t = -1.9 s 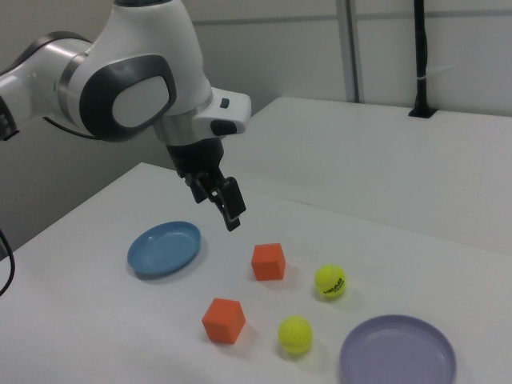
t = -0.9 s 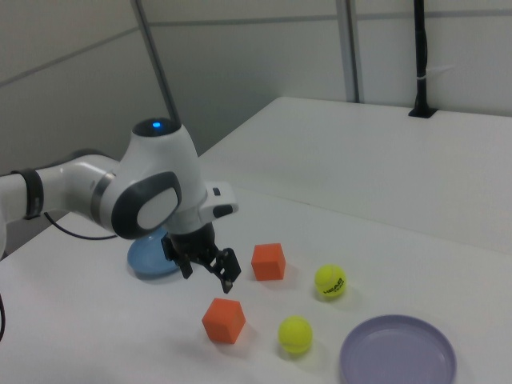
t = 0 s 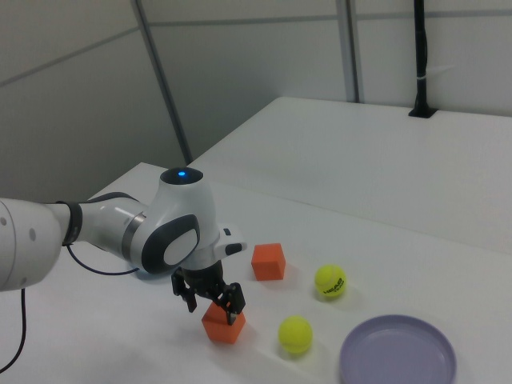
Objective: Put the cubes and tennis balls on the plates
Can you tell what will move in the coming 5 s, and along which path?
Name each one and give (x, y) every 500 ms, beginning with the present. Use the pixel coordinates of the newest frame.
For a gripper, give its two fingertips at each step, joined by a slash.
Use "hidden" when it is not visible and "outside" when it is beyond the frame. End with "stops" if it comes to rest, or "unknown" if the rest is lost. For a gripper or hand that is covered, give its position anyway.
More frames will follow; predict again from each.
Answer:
orange cube: (224, 321) (213, 291) (202, 262) (191, 239) (180, 241) (169, 244) stops
gripper: (232, 321)/(195, 310) (236, 326)/(200, 316) (236, 305)/(213, 298) (194, 236)/(173, 231) (176, 237)/(157, 232) (172, 241)/(154, 236) (173, 225)/(146, 214) (228, 214)/(201, 205) (275, 233)/(240, 231) (286, 243)/(251, 242) (283, 261)/(248, 260)

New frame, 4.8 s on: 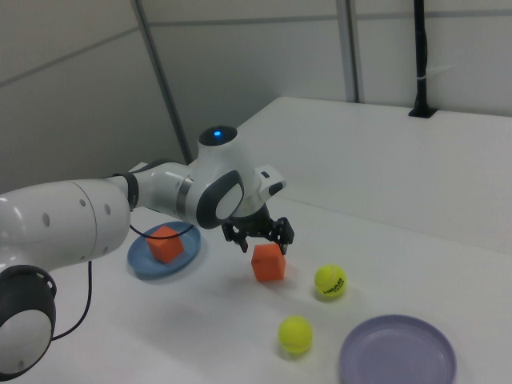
orange cube: (268, 262) (266, 261) (264, 261) (231, 246) (198, 232) (168, 222) (155, 226) stops
gripper: (283, 252)/(247, 250) (284, 271)/(249, 269) (275, 263)/(245, 262) (271, 258)/(248, 258) (231, 226)/(209, 224) (174, 222)/(153, 220) (163, 225)/(142, 223) (165, 213)/(134, 209) (187, 202)/(159, 192) (238, 266)/(214, 247) (280, 310)/(257, 281)

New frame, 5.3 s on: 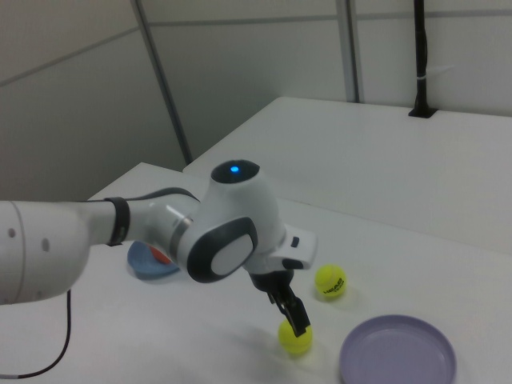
plain yellow tennis ball: (295, 334) (298, 332) (301, 329) (327, 337) (359, 348) (380, 353) (384, 350) stops
yellow tennis ball with logo: (330, 282) (330, 282) (330, 282) hidden hidden hidden hidden (331, 280) (337, 272) (348, 271) (388, 314)
gripper: (299, 332)/(276, 302) (311, 354)/(288, 324) (312, 351)/(295, 328) (365, 338)/(347, 311) (384, 375)/(367, 346) (396, 343)/(370, 304) (351, 287)/(325, 256) (343, 288)/(317, 262) (339, 290)/(320, 271) (361, 280)/(341, 260) (417, 329)/(397, 302)

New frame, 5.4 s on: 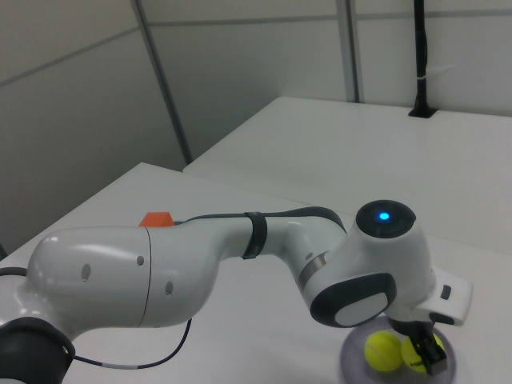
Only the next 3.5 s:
yellow tennis ball with logo: (422, 351) (428, 354) (434, 356) stops
gripper: (434, 368)/(414, 338) (432, 375)/(404, 335) (375, 307)/(344, 268) (295, 243)/(265, 213) (270, 231)/(241, 202) (267, 231)/(237, 202) stops

